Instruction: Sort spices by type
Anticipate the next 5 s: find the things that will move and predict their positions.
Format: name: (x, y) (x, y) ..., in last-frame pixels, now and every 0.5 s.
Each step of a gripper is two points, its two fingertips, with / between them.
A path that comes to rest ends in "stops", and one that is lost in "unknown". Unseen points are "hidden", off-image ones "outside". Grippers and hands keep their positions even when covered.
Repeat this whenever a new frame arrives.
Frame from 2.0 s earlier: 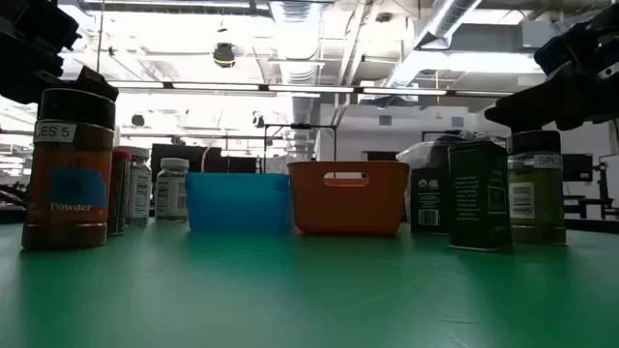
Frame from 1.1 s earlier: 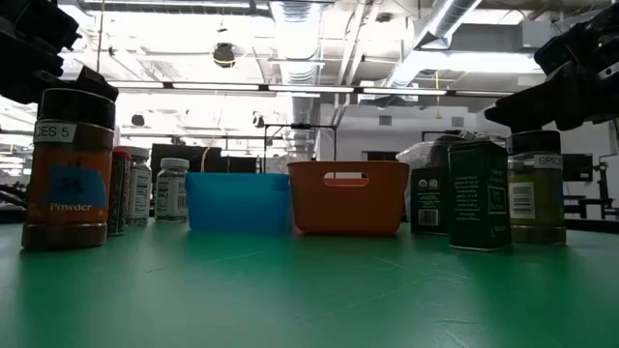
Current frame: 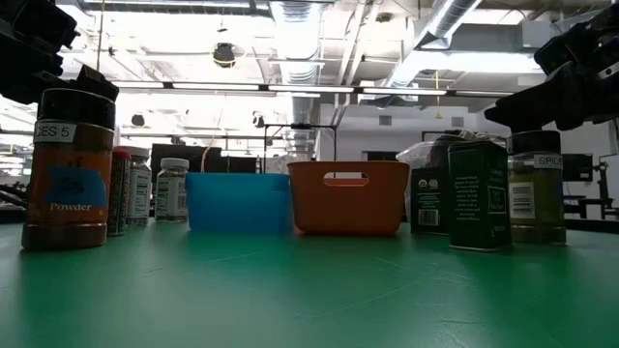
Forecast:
black-lidded spice jar with blue tape: hidden hidden hidden hidden hidden hidden hidden hidden hidden (423, 107) (378, 143)
robot's left gripper: (104, 98)/(43, 70) (110, 89)/(50, 73) (116, 84)/(60, 63) (118, 82)/(69, 44) (155, 89)/(142, 63) (168, 54)/(161, 32) (182, 60)/(180, 47) (180, 64)/(177, 52) stops
robot's right gripper: (498, 109)/(485, 118) (498, 109)/(485, 118) (493, 103)/(482, 113) (487, 80)/(479, 96) (479, 55)/(475, 63) (475, 109)/(470, 117) (508, 142)/(497, 145) (514, 177)/(500, 176) (506, 161)/(495, 163) (415, 68)/(411, 78) (376, 145)/(372, 147)

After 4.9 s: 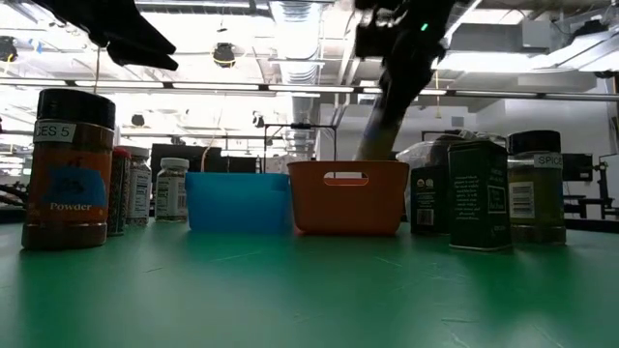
black-lidded spice jar with blue tape: (379, 137) (374, 168) (371, 187) stops
black-lidded green spice jar with barcode: (536, 188) (536, 188) (536, 188) (536, 188) (536, 188) (536, 188) (536, 188) (533, 188) (476, 130) (428, 136) (386, 161)
robot's left gripper: (178, 67)/(174, 52) (174, 72)/(170, 57) (173, 74)/(169, 60) (171, 77)/(167, 63) (169, 79)/(165, 66) (169, 80)/(165, 66) (169, 79)/(164, 66) (169, 79)/(165, 66) (169, 80)/(164, 67) (165, 85)/(160, 72) (166, 87)/(163, 74)
robot's right gripper: (382, 130)/(378, 134) (379, 174)/(370, 176) (379, 166)/(365, 169) (412, 111)/(402, 120) (512, 115)/(496, 129) (520, 115)/(500, 124) (536, 156)/(514, 156) (535, 179)/(518, 179) (482, 120)/(470, 124) (383, 101)/(383, 103) (358, 148)/(356, 152)

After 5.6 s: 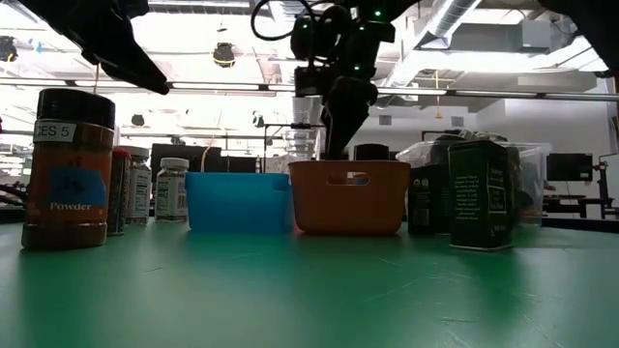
clear bottle with white cap: (173, 190) (173, 190) (173, 190) (173, 190) (173, 190) (183, 176) (221, 130) (264, 159) (272, 192) stops
robot's left gripper: (168, 92)/(165, 83) (175, 88)/(178, 83) (173, 132)/(180, 134) (179, 162)/(189, 162) (175, 181)/(183, 183) (180, 175)/(186, 175) (223, 121)/(230, 117) (265, 147)/(272, 145) (275, 173)/(281, 170) (275, 169)/(281, 166) (254, 113)/(257, 105)
robot's right gripper: (332, 160)/(327, 163) (327, 119)/(324, 120) (360, 90)/(360, 93) (380, 103)/(378, 105) (384, 106)/(384, 109) (387, 115)/(388, 116) (384, 107)/(386, 110) (377, 111)/(382, 113) (372, 103)/(376, 106) stops

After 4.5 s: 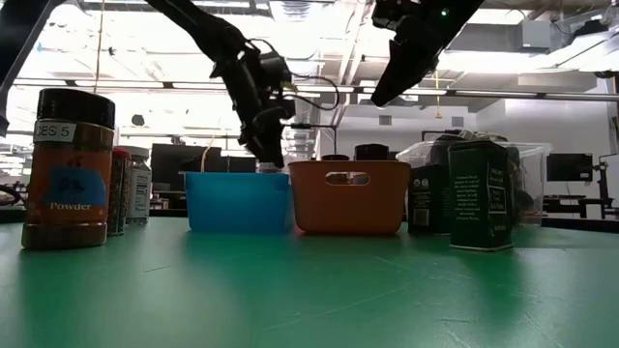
clear bottle with white cap: (132, 187) (132, 187) (132, 187) (132, 187) (129, 187) (126, 187) (158, 174) (202, 160) (245, 145) (270, 152) (264, 191)
robot's left gripper: (275, 169)/(281, 166) (254, 113)/(257, 105) (159, 121)/(163, 118) (149, 146)/(153, 145) (131, 168)/(138, 167) (126, 172)/(131, 171) (163, 160)/(168, 158) (208, 136)/(216, 134) (248, 105)/(257, 102) (273, 151)/(281, 150) (268, 179)/(275, 177)
robot's right gripper: (372, 101)/(375, 104) (374, 102)/(377, 105) (365, 95)/(368, 98) (363, 94)/(367, 97) (363, 93)/(366, 96) (363, 93)/(366, 96) (362, 92)/(365, 96) (362, 92)/(365, 95) (361, 91)/(364, 95) (365, 95)/(368, 98) (367, 97)/(370, 100)

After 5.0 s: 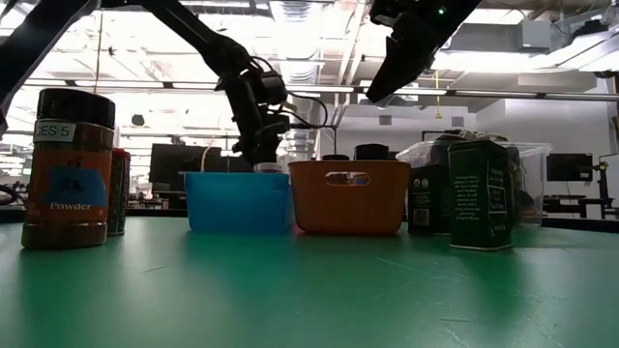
red rectangular spice tin: hidden hidden hidden hidden hidden hidden hidden hidden hidden (179, 150) (218, 126)
robot's left gripper: (268, 179)/(275, 177) (268, 176)/(278, 173) (272, 113)/(277, 105) (164, 103)/(165, 84) (103, 136)/(115, 132) (90, 153)/(104, 149) (84, 167)/(93, 168) (69, 173)/(75, 176) (68, 192)/(69, 196) (132, 173)/(134, 174) (215, 127)/(219, 119)

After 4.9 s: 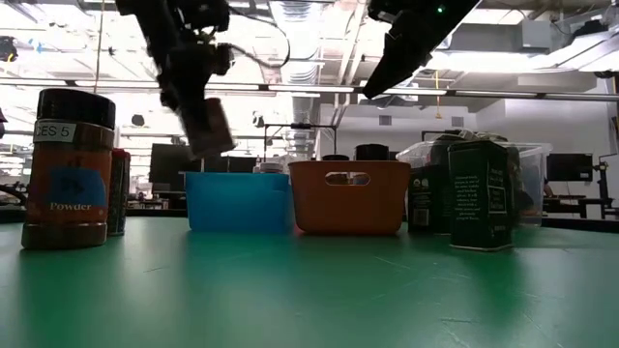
red rectangular spice tin: (206, 129) (266, 117) (314, 139) (327, 166) (328, 177) hidden hidden hidden hidden hidden hidden
robot's left gripper: (202, 135)/(206, 128) (265, 125)/(270, 119) (317, 141)/(322, 138) (326, 166)/(331, 165) (330, 174)/(333, 174) (328, 176)/(332, 176) (329, 176)/(333, 176) (333, 173)/(338, 174) (333, 172)/(338, 174) (326, 130)/(332, 131) (259, 82)/(251, 66)
robot's right gripper: (364, 93)/(366, 96) (364, 93)/(367, 96) (395, 91)/(394, 97) (415, 98)/(415, 102) (416, 92)/(415, 96) stops

